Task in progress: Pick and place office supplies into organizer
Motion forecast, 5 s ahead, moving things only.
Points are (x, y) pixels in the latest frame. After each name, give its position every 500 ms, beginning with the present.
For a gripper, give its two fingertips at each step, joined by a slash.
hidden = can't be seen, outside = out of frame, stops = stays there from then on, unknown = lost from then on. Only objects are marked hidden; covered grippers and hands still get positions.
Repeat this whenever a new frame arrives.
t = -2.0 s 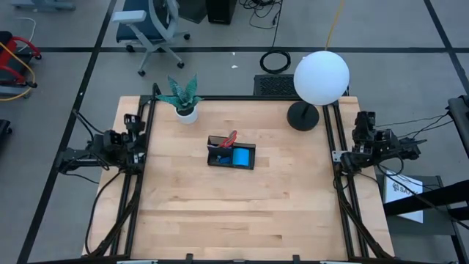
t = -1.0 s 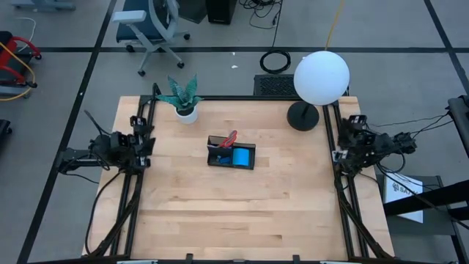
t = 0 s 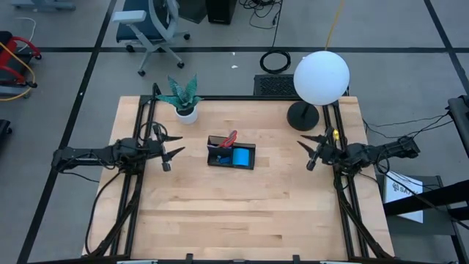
robot's left gripper: (183, 139)/(185, 148) (184, 139)/(186, 148) (185, 143)/(187, 153) (188, 151)/(187, 161) stops
robot's right gripper: (297, 143)/(299, 139) (295, 165)/(294, 159) stops

